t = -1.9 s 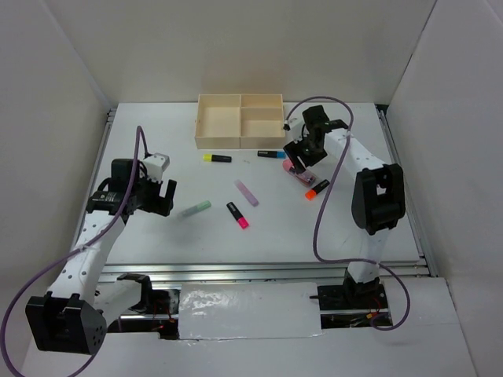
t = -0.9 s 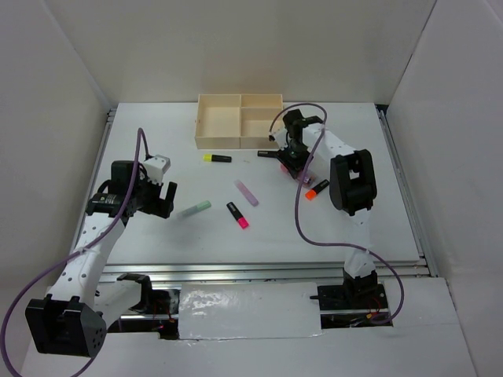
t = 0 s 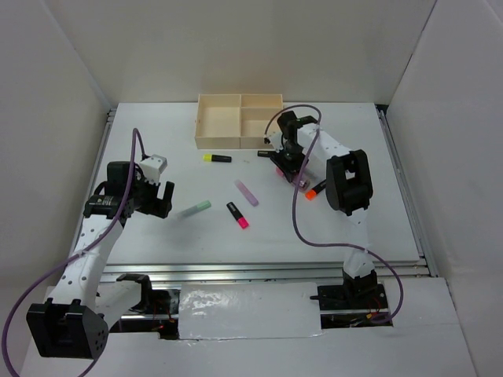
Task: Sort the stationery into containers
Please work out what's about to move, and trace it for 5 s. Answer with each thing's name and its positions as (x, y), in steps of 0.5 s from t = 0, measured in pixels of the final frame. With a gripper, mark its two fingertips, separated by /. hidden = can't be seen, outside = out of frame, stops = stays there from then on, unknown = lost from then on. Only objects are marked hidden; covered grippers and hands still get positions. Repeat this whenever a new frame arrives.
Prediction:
clear tube with pink cap: (292, 177) (281, 163) (275, 129) (269, 103) (263, 96) (264, 88) (260, 92) (262, 97) (262, 102) stops
robot's left gripper: (146, 198)/(171, 206) (145, 198)/(170, 206) (143, 198)/(168, 205) (140, 197)/(165, 204) (135, 197)/(162, 202) (131, 198)/(158, 202) (124, 200)/(152, 202) (124, 200)/(152, 202) (124, 200)/(151, 202) (122, 198)/(150, 200) (127, 195)/(154, 200)
robot's right gripper: (289, 182)/(297, 175) (275, 168)/(284, 164) (270, 127)/(280, 130) (266, 92)/(271, 102) (262, 91)/(263, 102) (261, 85)/(261, 96) (258, 87)/(258, 98) (262, 92)/(262, 102) (262, 81)/(262, 102) (252, 67)/(258, 85) (293, 105)/(307, 97)

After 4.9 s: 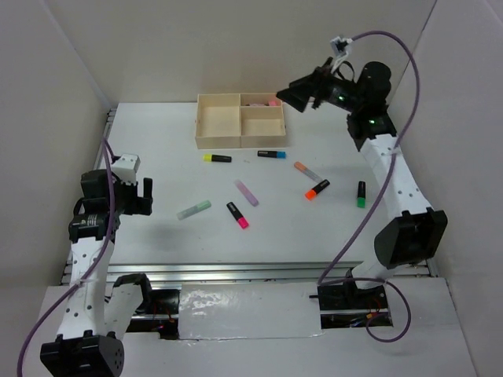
pastel orange highlighter: (307, 171) (307, 171) (307, 171) (307, 171) (305, 173) (297, 178) (292, 182) (292, 182) (293, 184) (287, 180) (276, 173)
robot's left gripper: (124, 194)/(151, 198) (131, 196)/(157, 204) (129, 196)/(155, 202) (128, 196)/(155, 203) (130, 196)/(155, 203) (130, 196)/(155, 203) (130, 197)/(156, 204) (134, 198)/(160, 208) stops
robot's right gripper: (277, 92)/(288, 84) (320, 168)/(336, 157) (329, 162)/(338, 158) (306, 173)/(318, 165) (305, 178)/(314, 171) (301, 164)/(301, 164) (289, 172)/(295, 163) (299, 190)/(300, 175) (297, 184)/(295, 168) (296, 191)/(292, 178) (287, 187)/(286, 182)

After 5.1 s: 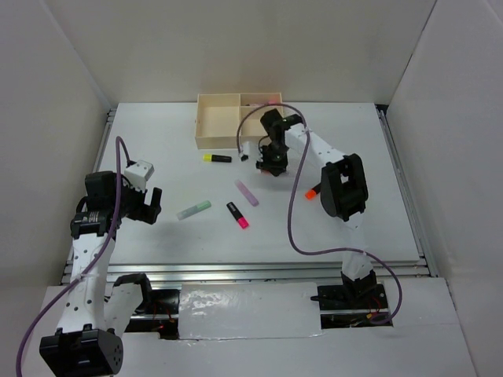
pastel green highlighter: (194, 210) (194, 210) (194, 210) (194, 210) (194, 210) (202, 181) (229, 138) (256, 121) (265, 120) stops
robot's left gripper: (135, 198)/(160, 208) (135, 198)/(160, 208) (136, 198)/(161, 209) (172, 207)/(186, 221) (186, 206)/(194, 216) (194, 204)/(196, 207) (228, 108)/(232, 113) (257, 123)/(260, 127) (253, 107)/(267, 119) (148, 93)/(179, 103) (139, 160)/(167, 166)
robot's right gripper: (276, 175)/(276, 170) (265, 126)/(266, 120) (260, 132)/(265, 117) (282, 128)/(294, 113) (312, 171)/(328, 161) (315, 183)/(330, 175) (315, 187)/(328, 183) (313, 187)/(326, 184) (298, 191)/(311, 186) (248, 194)/(261, 186) (244, 197)/(255, 189)

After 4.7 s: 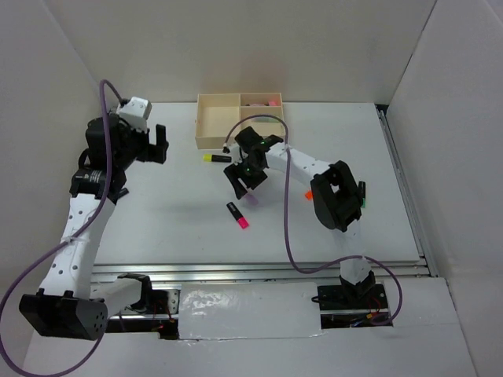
pastel lilac highlighter: (247, 192) (250, 189) (266, 158) (268, 101) (270, 119) (273, 124) stops
black highlighter with green cap: (362, 194) (362, 194) hidden hidden hidden (362, 194) (362, 194) (361, 193) (355, 186) (335, 159) (288, 138)
robot's left gripper: (139, 134)/(168, 142) (138, 161)/(165, 165) (143, 168)/(169, 172) (148, 171)/(173, 174) (148, 171)/(173, 174) (140, 172)/(166, 176) (135, 177)/(162, 180) (107, 181)/(134, 184) (95, 175)/(115, 183) (102, 193)/(115, 202) (112, 202)/(116, 206)
robot's right gripper: (239, 197)/(252, 188) (247, 193)/(253, 188) (264, 162)/(269, 159) (266, 102)/(271, 99) (262, 114)/(275, 107) (330, 130)/(341, 127) (359, 193)/(372, 194) (360, 201)/(368, 201) (356, 195)/(363, 195) (341, 164)/(347, 163) (286, 147)/(291, 143)

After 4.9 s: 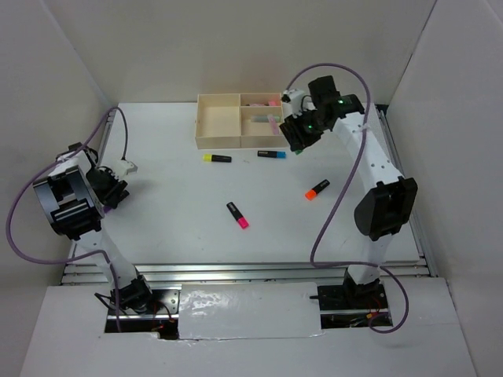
black highlighter with green cap: (294, 141) (255, 126) (231, 123) (220, 127) stops
black highlighter with purple cap: (116, 201) (130, 200) (137, 187) (146, 154) (193, 93) (212, 99) (210, 111) (208, 115) stops
black highlighter with orange cap: (317, 189) (317, 189) hidden hidden (317, 189) (317, 189) (317, 189) (315, 186) (292, 135) (244, 107) hidden
robot's left gripper: (111, 202)/(117, 207) (124, 201)/(128, 205) (138, 195)/(142, 199) (143, 152)/(149, 156) (195, 91)/(201, 94) (207, 101)/(216, 103) (182, 101)/(202, 109) (120, 117)/(149, 127) (165, 163)/(181, 180) (188, 191)/(208, 202) (185, 197)/(208, 200)
robot's right gripper: (293, 149)/(299, 145) (255, 137)/(259, 132) (220, 116)/(225, 113) (213, 126)/(230, 115) (276, 111)/(298, 105) (307, 170)/(330, 178) (308, 185)/(329, 197) (312, 184)/(317, 187) (295, 157)/(302, 157) (233, 86)/(240, 84) (211, 124)/(224, 117)

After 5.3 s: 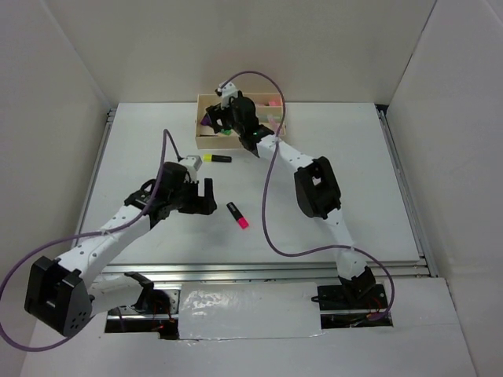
black highlighter with pink cap: (237, 215) (237, 215) (237, 215) (232, 204) (221, 139) (216, 99) (225, 118) (226, 114) stops
robot's left gripper: (193, 203)/(216, 206) (221, 213)/(244, 216) (231, 215)/(250, 218) (227, 210)/(235, 212) (211, 116)/(219, 118) (212, 100)/(219, 101) (195, 103)/(208, 109) (186, 149)/(193, 156) (176, 150)/(183, 157) (174, 154)/(181, 159) (173, 154)/(181, 160)
robot's right gripper: (212, 117)/(230, 107) (305, 98)/(332, 96) (307, 143)/(331, 142) (305, 145)/(327, 142) (296, 161)/(315, 157) (292, 165)/(311, 164) (292, 165)/(311, 164) (284, 160)/(302, 159) (278, 147)/(278, 147) (277, 140)/(277, 140) (277, 144)/(277, 144)

